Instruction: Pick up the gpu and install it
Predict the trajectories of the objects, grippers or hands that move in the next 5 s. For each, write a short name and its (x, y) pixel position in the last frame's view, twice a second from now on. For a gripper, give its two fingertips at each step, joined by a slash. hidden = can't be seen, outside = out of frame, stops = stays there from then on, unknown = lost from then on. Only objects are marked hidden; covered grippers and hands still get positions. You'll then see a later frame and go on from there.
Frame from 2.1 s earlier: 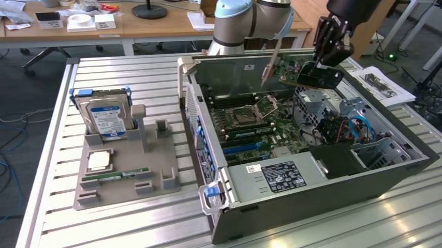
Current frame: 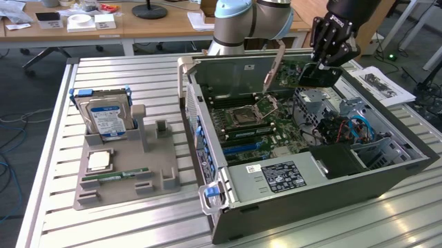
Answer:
green graphics card: (303, 72) (303, 73) (303, 73) (303, 74) (301, 75) (299, 75) (297, 76) (295, 77) (294, 78) stops
gripper: (311, 72)/(314, 77) (311, 72)/(314, 77) (311, 73)/(315, 77) (311, 73)/(314, 78) (309, 73)/(312, 78) (307, 74)/(310, 79) (304, 75)/(308, 80) (303, 76)/(306, 81) stops

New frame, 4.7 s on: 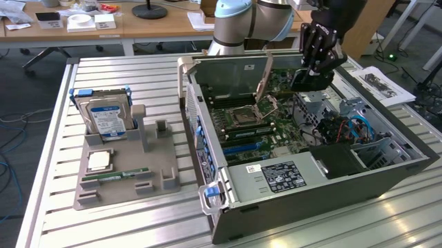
green graphics card: (294, 79) (293, 82) (291, 84) (290, 86) (288, 89) (287, 90) (286, 92) (285, 94) (284, 95) (283, 97) (282, 99)
gripper: (303, 77)/(306, 82) (302, 78)/(305, 83) (301, 80)/(304, 85) (299, 83)/(302, 88) (297, 86)/(300, 91) (296, 88)/(299, 93) (294, 90)/(298, 95) (293, 92)/(297, 97) (292, 93)/(295, 98) stops

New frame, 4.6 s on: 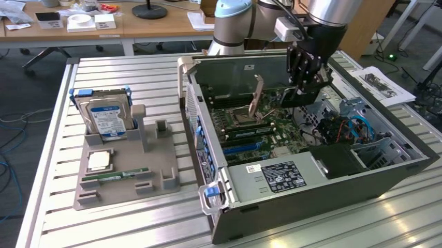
green graphics card: (283, 97) (282, 99) (282, 99) (282, 99) (282, 99) (281, 101) (280, 103) (279, 104) (278, 105) (275, 106) (272, 107)
gripper: (291, 95)/(294, 100) (290, 96)/(293, 101) (290, 96)/(293, 101) (290, 96)/(293, 101) (290, 97)/(293, 102) (289, 99)/(292, 104) (288, 101)/(291, 106) (287, 102)/(290, 107) (286, 103)/(289, 108) (283, 103)/(286, 108) (280, 104)/(283, 109)

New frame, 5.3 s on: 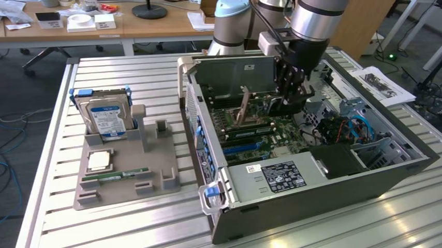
green graphics card: (270, 107) (267, 107) (264, 107) (264, 109) (263, 111) (262, 113) (260, 115) (258, 118) (256, 120) stops
gripper: (278, 104)/(281, 109) (275, 105)/(278, 110) (273, 105)/(275, 110) (273, 106)/(276, 111) (272, 108)/(275, 113) (270, 110)/(273, 116) (268, 113)/(270, 118) (266, 116)/(268, 121) (264, 118)/(267, 123) stops

